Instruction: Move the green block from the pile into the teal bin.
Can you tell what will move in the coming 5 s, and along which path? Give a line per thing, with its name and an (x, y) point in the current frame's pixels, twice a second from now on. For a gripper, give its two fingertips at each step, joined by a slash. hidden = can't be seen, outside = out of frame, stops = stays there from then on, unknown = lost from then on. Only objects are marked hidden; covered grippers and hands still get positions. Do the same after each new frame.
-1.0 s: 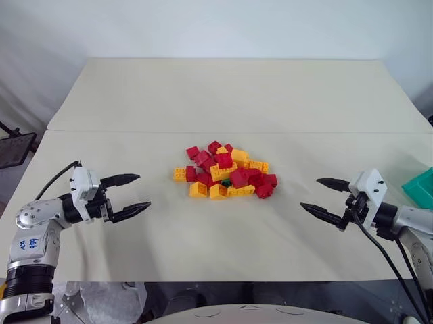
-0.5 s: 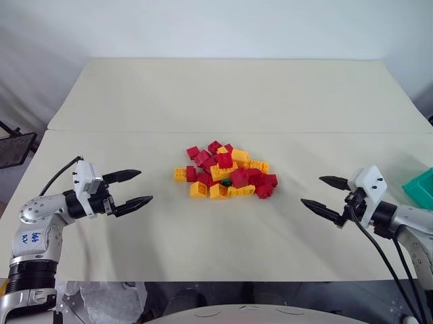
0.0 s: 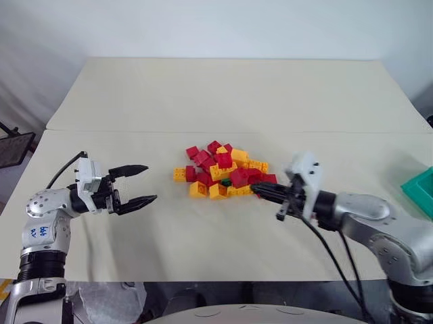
green block: (226, 180) hidden (223, 176) (226, 176) (226, 176) (228, 175) (226, 174) (221, 173) (224, 162) (332, 116) hidden
small red block: (225, 161) (212, 148) (198, 127) (202, 126) (202, 126) (205, 126) (203, 126) (198, 126) (201, 126) (208, 126) (209, 126)
long yellow block: (223, 171) (218, 169) (224, 155) (228, 154) (228, 154) (231, 153) (228, 153) (224, 155) (227, 153) (233, 153) (234, 153)
small yellow block: (218, 192) hidden (214, 192) (217, 192) (217, 192) (219, 191) (218, 191) (215, 190) (227, 203) (232, 203) (233, 203)
small yellow block: (239, 158) (239, 155) (245, 146) (249, 146) (249, 146) (252, 145) hidden (245, 144) hidden (254, 145) (256, 146)
small red block: (239, 178) hidden (265, 200) (275, 211) (274, 211) (277, 210) (275, 210) (271, 209) (273, 209) (278, 211) (279, 211)
left gripper: (149, 167)/(158, 196) (154, 165)/(161, 194) (156, 160)/(164, 190) (159, 161)/(166, 190) (163, 163)/(169, 192) (160, 162)/(166, 192) (161, 170)/(169, 201) (159, 171)/(168, 202) (167, 165)/(175, 197) (208, 146)/(219, 178) (242, 138)/(253, 171)
right gripper: (252, 185)/(250, 188) (189, 173)/(186, 176) (226, 154)/(223, 155) (260, 145)/(257, 148) (338, 171)/(325, 194) (275, 167)/(270, 198) (228, 161)/(221, 184) (222, 165)/(217, 182) (228, 154)/(221, 170) (334, 113)/(320, 123) outside

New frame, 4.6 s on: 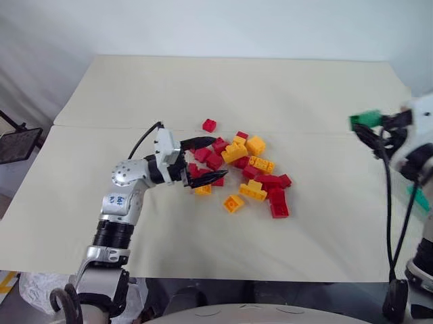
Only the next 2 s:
left gripper: (217, 139)/(229, 171) (248, 138)/(259, 171) (272, 137)/(282, 170) (246, 138)/(257, 169) (185, 144)/(196, 173)
right gripper: (367, 118)/(353, 126) outside outside (382, 136)/(351, 151) (314, 161)/(300, 188)

